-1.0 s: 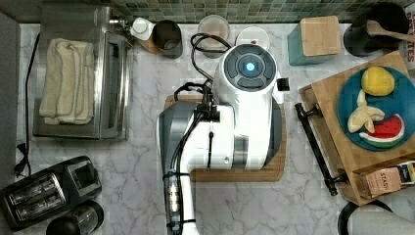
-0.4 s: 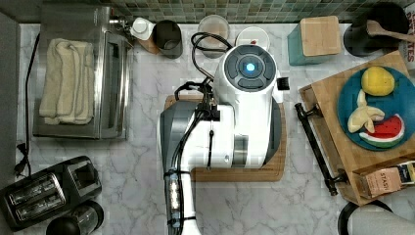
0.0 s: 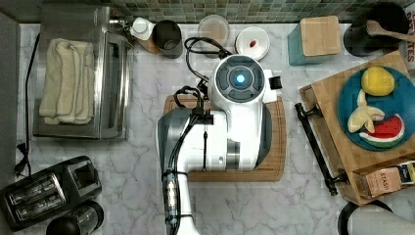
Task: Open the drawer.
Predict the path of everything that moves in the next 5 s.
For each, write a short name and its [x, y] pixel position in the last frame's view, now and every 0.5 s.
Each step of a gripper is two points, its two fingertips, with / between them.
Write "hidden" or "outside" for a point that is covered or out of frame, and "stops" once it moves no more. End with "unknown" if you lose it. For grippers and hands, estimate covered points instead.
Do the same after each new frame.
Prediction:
wooden drawer with black handle: [357, 130] [357, 130] [357, 130] [357, 130] [357, 130] [357, 130] [357, 130] [357, 130] [357, 130] [352, 133] [337, 140]
gripper: [241, 111]/[214, 92] [246, 121]/[215, 122] [265, 121]/[235, 132] [296, 123]/[266, 136] [318, 136]/[290, 148] [320, 134]/[293, 146] [319, 136]/[294, 148] [320, 131]/[294, 141] [319, 134]/[293, 143] [314, 141]/[290, 153] [306, 145]/[282, 156]

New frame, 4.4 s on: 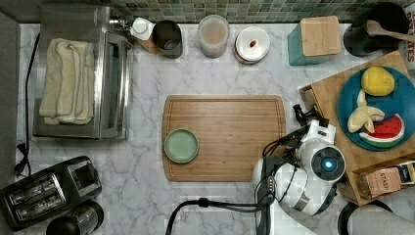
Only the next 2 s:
wooden drawer with black handle: [355, 132] [340, 138] [325, 145] [309, 151] [299, 156]
gripper: [316, 140]/[291, 151] [307, 144]/[283, 156] [290, 153]/[265, 162] [265, 158]/[241, 169] [254, 163]/[229, 171]

